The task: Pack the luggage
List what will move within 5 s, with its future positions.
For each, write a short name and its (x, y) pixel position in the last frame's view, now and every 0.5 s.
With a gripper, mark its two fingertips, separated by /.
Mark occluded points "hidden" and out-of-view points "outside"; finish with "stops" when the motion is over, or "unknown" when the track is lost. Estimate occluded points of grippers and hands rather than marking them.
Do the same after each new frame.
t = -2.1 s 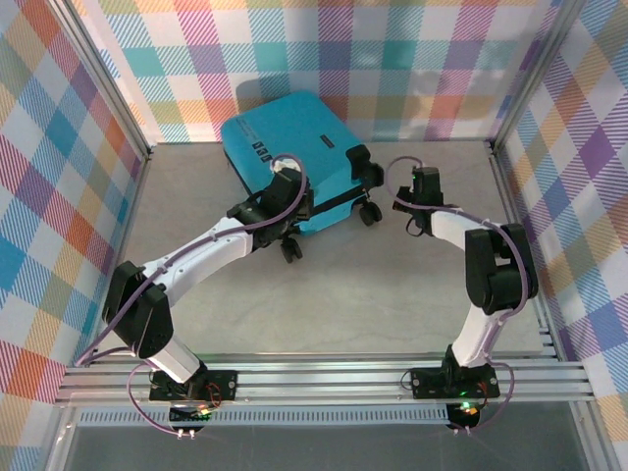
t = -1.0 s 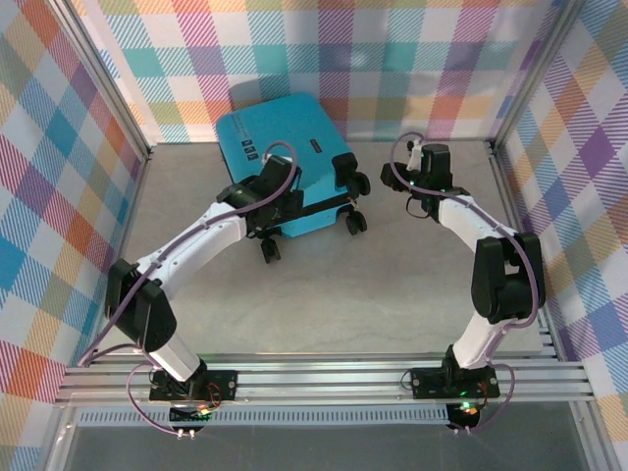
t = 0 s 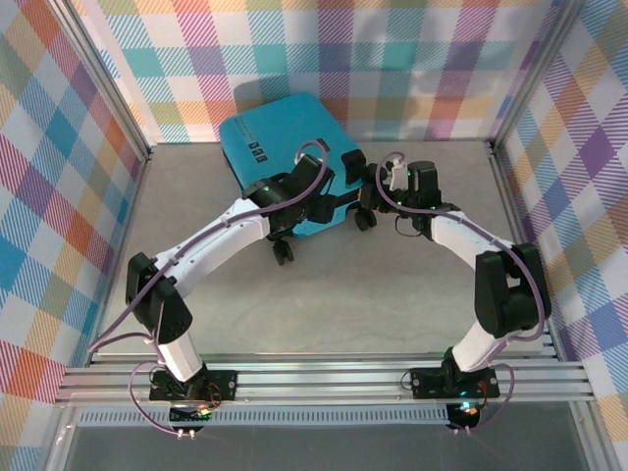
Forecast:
teal wheeled suitcase: (293, 168) (293, 168) (289, 169) (277, 173) (266, 176) (259, 179) stops
robot's left gripper: (297, 198)/(326, 205) (295, 194)/(325, 200) (307, 198)/(336, 205) (306, 195)/(336, 202) (285, 208)/(316, 214) (292, 218)/(321, 225) (298, 219)/(313, 222) stops
robot's right gripper: (362, 192)/(374, 193) (382, 179)/(397, 180) (366, 170)/(376, 172) (349, 180)/(353, 179) (329, 218)/(334, 217) (346, 226)/(351, 226) (330, 253)/(337, 249) (315, 241)/(323, 238) (305, 238)/(312, 236) (301, 239)/(304, 239) (306, 237)/(306, 237)

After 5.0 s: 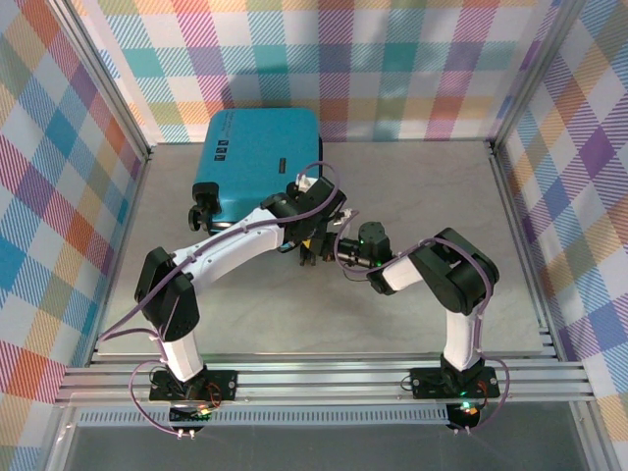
teal wheeled suitcase: (259, 179) (259, 179) (259, 179) (259, 181) (259, 181) (259, 181) (259, 181) (259, 181) (260, 182) (262, 186) (267, 192)
robot's left gripper: (298, 218)/(313, 221) (298, 219)/(313, 221) (297, 221)/(311, 224) (295, 225)/(309, 228) (294, 225)/(309, 228) (294, 226)/(308, 229) (293, 226)/(308, 229) (293, 226)/(308, 229) (294, 227)/(309, 230) (295, 231)/(310, 235) (292, 247)/(306, 252)
robot's right gripper: (306, 237)/(306, 237) (325, 229)/(325, 229) (350, 214)/(351, 214) (330, 220)/(337, 217) (314, 244)/(321, 240) (307, 236)/(312, 233) (308, 236)/(312, 234) (311, 237)/(312, 236) (314, 236)/(314, 236) (323, 227)/(323, 227) (335, 194)/(335, 194)

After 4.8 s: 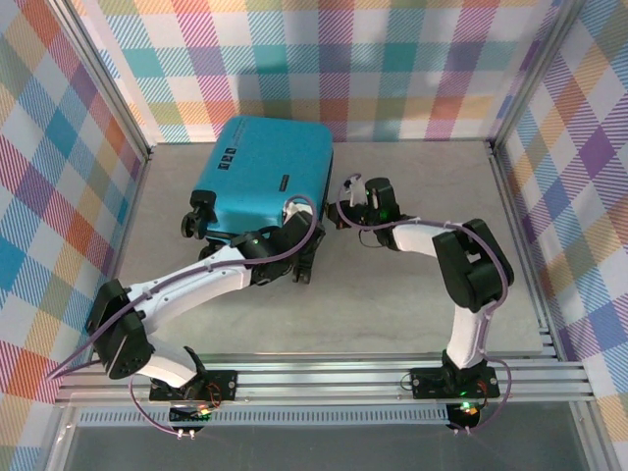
teal wheeled suitcase: (263, 190) (274, 195) (289, 193) (301, 190) (300, 186) (292, 179) (285, 173) stops
robot's left gripper: (293, 241)/(308, 245) (291, 251)/(306, 256) (287, 248)/(300, 252) (285, 242)/(298, 247) (272, 220)/(285, 224) (250, 216)/(267, 218) (239, 235)/(254, 234) (237, 239)/(247, 238) (237, 226)/(258, 226) (239, 224)/(259, 225) (247, 225)/(256, 226)
robot's right gripper: (328, 208)/(328, 208) (349, 181)/(349, 181) (373, 194)/(373, 194) (383, 207)/(383, 207) (361, 231)/(361, 231) (361, 237)/(361, 237) (347, 218)/(357, 218) (335, 210)/(344, 213) (333, 198)/(340, 202) (333, 198)/(337, 201) (335, 198)/(335, 199)

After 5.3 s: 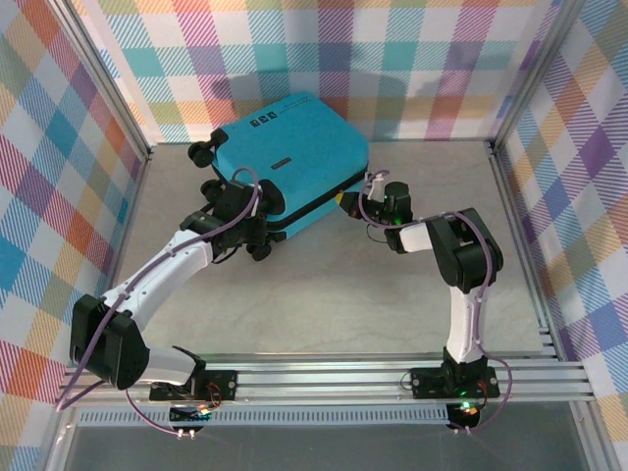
teal wheeled suitcase: (285, 169) (286, 170) (298, 176) (309, 182) (327, 193) (320, 195) (320, 195) (321, 193) (334, 184) (339, 180) (341, 180)
robot's left gripper: (249, 225)/(257, 226) (251, 227)/(258, 228) (256, 226)/(261, 227) (231, 238)/(234, 238) (210, 218)/(221, 216) (224, 215)/(248, 208) (227, 234)/(252, 221) (230, 233)/(255, 219) (232, 220)/(256, 206) (228, 204)/(253, 193) (301, 158)/(330, 160)
robot's right gripper: (339, 197)/(339, 197) (359, 189)/(360, 189) (372, 174)/(372, 174) (388, 210)/(388, 210) (390, 242)/(391, 242) (383, 248)/(383, 248) (383, 248)/(383, 248) (383, 248)/(383, 248) (395, 244)/(396, 244) (403, 235)/(404, 235) (404, 237)/(404, 237)

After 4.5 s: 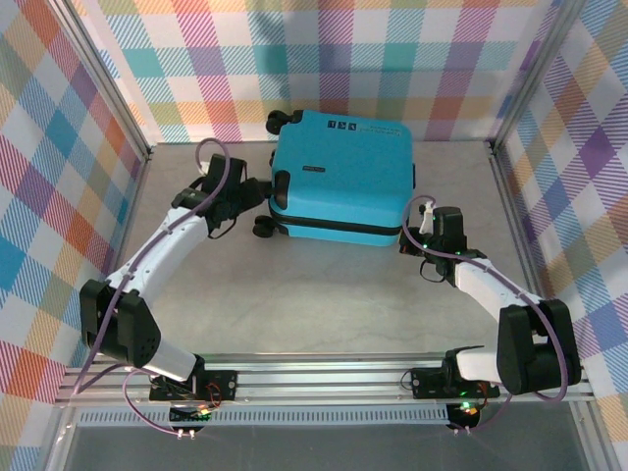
robot's left gripper: (228, 203)/(253, 192) (302, 158)/(332, 161) (355, 161)/(383, 169) (405, 171)/(430, 183) (440, 200)/(462, 214) (431, 199)/(456, 209) (416, 191)/(443, 198) (403, 183)/(431, 188) (397, 180)/(424, 185) (394, 178)/(419, 182) (389, 179)/(413, 183)
robot's right gripper: (403, 235)/(404, 235) (404, 237)/(404, 237) (404, 239)/(404, 239) (397, 253)/(398, 253) (392, 257)/(392, 257) (394, 257)/(394, 257) (403, 248)/(403, 248) (417, 226)/(417, 226) (418, 216)/(418, 216) (418, 204)/(418, 204) (414, 200)/(414, 200)

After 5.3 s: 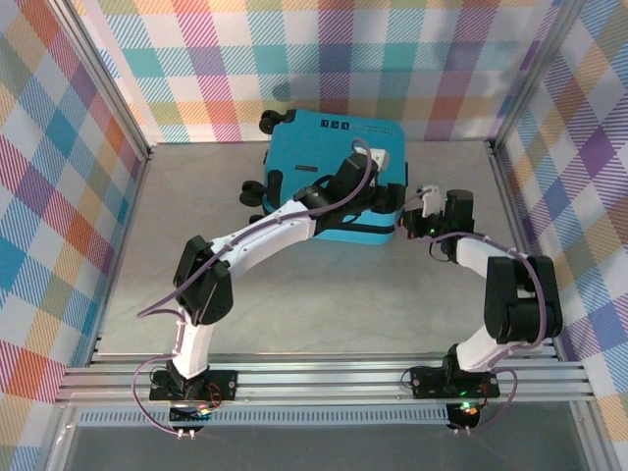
teal wheeled suitcase: (331, 178) (309, 190) (307, 191) (307, 191) (306, 192) (299, 194) (286, 197) stops
robot's left gripper: (374, 189)/(398, 194) (332, 210)/(357, 214) (335, 206)/(361, 212) (351, 199)/(376, 205) (343, 205)/(367, 209) (328, 209)/(352, 212) (292, 218)/(318, 222) (309, 197)/(337, 201) (316, 207)/(342, 212) stops
robot's right gripper: (401, 213)/(402, 213) (374, 238)/(374, 238) (369, 237)/(370, 237) (370, 234)/(370, 233) (397, 203)/(397, 203) (389, 212)/(392, 212) (348, 266)/(359, 260) (332, 268)/(343, 260) (329, 265)/(337, 259) (327, 258)/(335, 250) (321, 257)/(328, 249)

